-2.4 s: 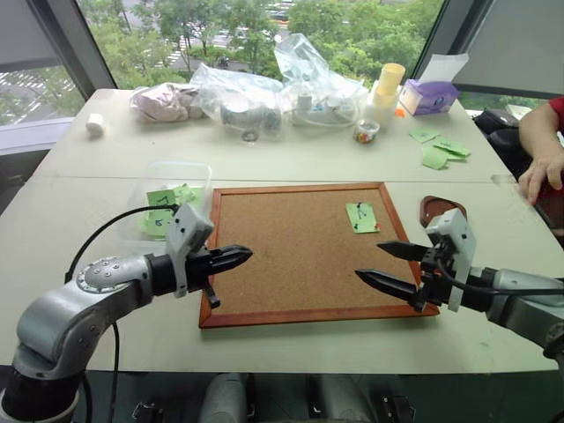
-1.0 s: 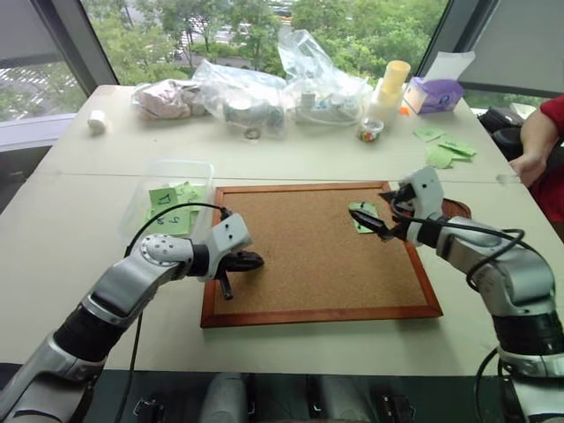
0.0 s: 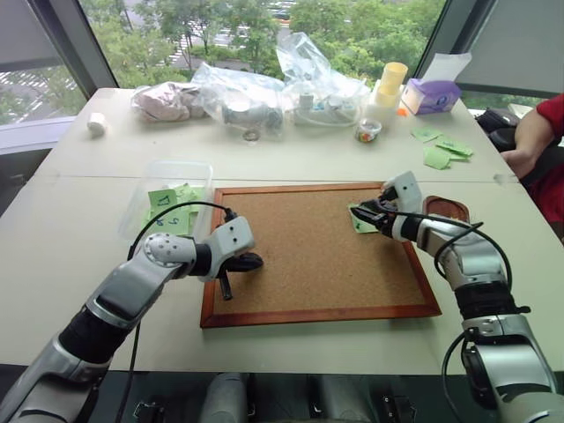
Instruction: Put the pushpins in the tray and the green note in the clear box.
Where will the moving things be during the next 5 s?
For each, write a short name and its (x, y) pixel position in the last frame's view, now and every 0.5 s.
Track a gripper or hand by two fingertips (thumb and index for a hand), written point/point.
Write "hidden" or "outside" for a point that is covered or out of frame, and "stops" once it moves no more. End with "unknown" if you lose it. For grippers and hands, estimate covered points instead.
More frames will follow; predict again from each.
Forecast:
black pushpin: (360, 205) (359, 204) (385, 185) hidden hidden hidden hidden hidden hidden (431, 215) (431, 215)
red pushpin: hidden (377, 227) (377, 227) (377, 227) (377, 227) (377, 227) (377, 227) (380, 221) (384, 214) (438, 201) (450, 206)
right gripper: (350, 209)/(368, 200) (356, 203)/(360, 201) (382, 184)/(386, 181) (432, 199)/(436, 196) (428, 208)/(433, 205) (421, 200)/(452, 195) (371, 221)/(402, 210) (369, 220)/(387, 213) (382, 212)/(386, 211) (435, 199)/(440, 197) (432, 207)/(456, 202)
human hand: (506, 164)/(514, 178) (504, 162)/(512, 177) (505, 164)/(513, 178) (506, 164)/(514, 179) outside outside outside outside (515, 172)/(528, 195) (512, 169)/(524, 189) (513, 168)/(525, 189)

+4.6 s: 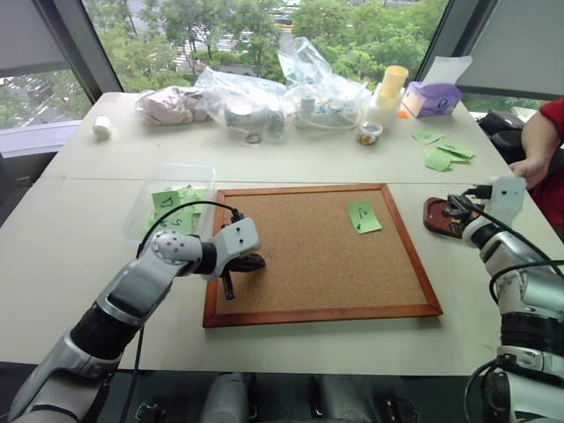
green paper note: (364, 217) (364, 217) (364, 217) (364, 217) (364, 217) (364, 209) (363, 200) (363, 190) (351, 184) (347, 185) (337, 193)
dark pushpin: (360, 226) (360, 226) (360, 226) (360, 226) (360, 226) (360, 219) (361, 210) (361, 201) (350, 197) (345, 195) hidden
left gripper: (266, 263)/(264, 260) (266, 263)/(264, 260) (266, 263)/(264, 260) (266, 263)/(264, 260) (266, 264)/(264, 261) (275, 246)/(268, 239) (287, 222)/(273, 213) (299, 199)/(278, 186) (350, 184)/(344, 179) (360, 185)/(357, 182) (351, 194)/(348, 191)
right gripper: (447, 197)/(451, 195) (428, 209)/(457, 204) (378, 210)/(409, 198) (340, 233)/(367, 220) (356, 227)/(360, 224) (356, 220)/(360, 217) (357, 211)/(361, 207) (359, 202)/(362, 198) (348, 197)/(351, 194) (342, 196)/(345, 192) (377, 192)/(381, 189)
human hand: (512, 168)/(523, 189) (513, 168)/(525, 189) (516, 172)/(532, 195) (516, 174)/(533, 197) (516, 174)/(534, 197) (517, 173)/(534, 197) (517, 173)/(534, 197) (517, 173)/(534, 197) (515, 171)/(533, 194) (513, 169)/(528, 190) (512, 166)/(526, 187)

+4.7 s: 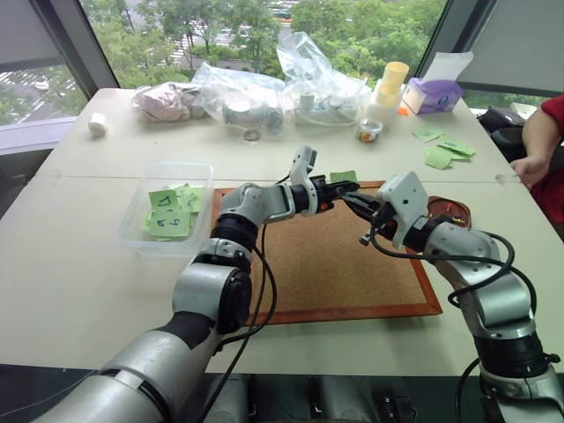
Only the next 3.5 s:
green paper note: (346, 185) (330, 198) (316, 219) (321, 226) (323, 229) (304, 204) hidden (169, 210)
left gripper: (360, 186)/(357, 183) (345, 199)/(342, 196) (333, 221)/(330, 219) (338, 226)/(335, 224) (339, 229)/(336, 226) (319, 201)/(316, 198) (205, 162)/(197, 161) (160, 179)/(128, 181)
right gripper: (341, 196)/(345, 192) (401, 189)/(405, 186) (460, 201)/(464, 198) (439, 205)/(459, 199) (431, 204)/(453, 198) (428, 191)/(443, 187) (348, 217)/(371, 194) (310, 246)/(323, 210)
human hand: (513, 168)/(527, 189) (512, 165)/(526, 185) (509, 160)/(521, 180) (509, 160)/(522, 180) (508, 160)/(522, 180) (507, 159)/(518, 178) (510, 162)/(522, 182) (508, 162)/(522, 183)

